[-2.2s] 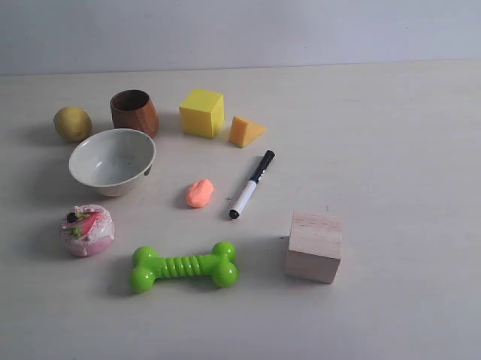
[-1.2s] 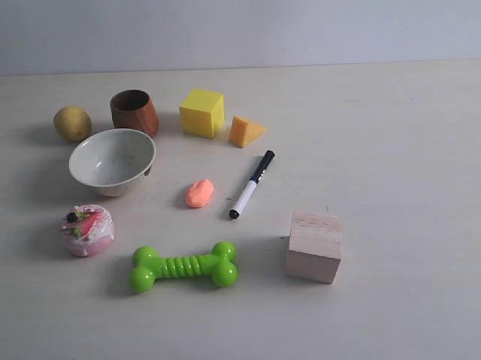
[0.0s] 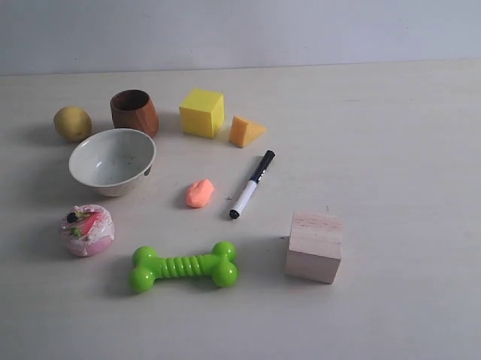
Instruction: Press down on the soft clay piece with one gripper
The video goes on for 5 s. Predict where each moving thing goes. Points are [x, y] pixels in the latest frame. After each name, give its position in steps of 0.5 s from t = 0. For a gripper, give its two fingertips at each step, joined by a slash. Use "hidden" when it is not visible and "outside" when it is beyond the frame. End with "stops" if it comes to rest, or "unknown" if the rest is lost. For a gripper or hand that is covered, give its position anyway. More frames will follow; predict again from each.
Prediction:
robot's right gripper: outside outside [249, 99]/[250, 99] [226, 113]/[226, 112] [238, 100]/[238, 100] [209, 118]/[210, 118] [169, 145]/[170, 145] [224, 101]/[225, 101] [208, 103]/[208, 102] [199, 94]/[199, 94] [248, 105]/[248, 105]

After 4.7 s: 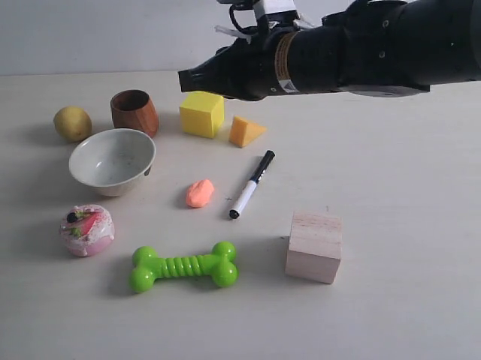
robot's right gripper: [204, 74]/[204, 74] [241, 118]/[241, 118] [219, 147]/[219, 147] [207, 164]/[207, 164] [195, 182]/[196, 182] [194, 182]/[195, 182] [196, 186]/[196, 186] [195, 195]/[195, 195] [198, 196]/[198, 196] [202, 195]/[202, 195] [203, 197]/[203, 197]

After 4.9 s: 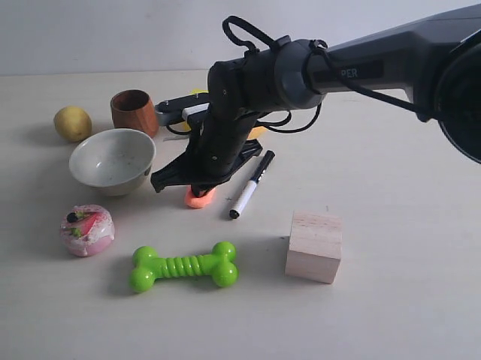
robot's right gripper: [203, 198]/[204, 198] [203, 197]/[204, 197] [203, 194]/[203, 194] [203, 191]/[203, 191] [199, 179]/[200, 179] [195, 191]/[195, 191] [197, 190]/[197, 190] [194, 191]/[199, 189] [192, 192]/[199, 189] [189, 193]/[200, 189] [195, 191]/[195, 191]

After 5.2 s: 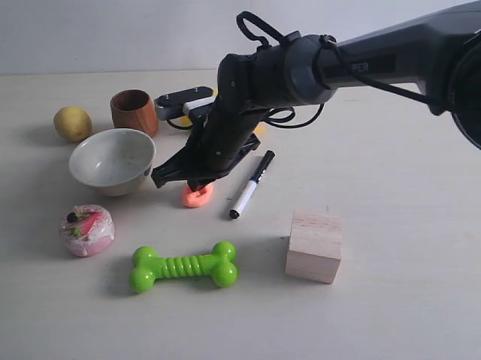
robot's right gripper: [194, 187]/[194, 187] [197, 171]/[197, 171] [246, 121]/[246, 121] [281, 24]/[281, 24] outside outside outside outside outside outside outside

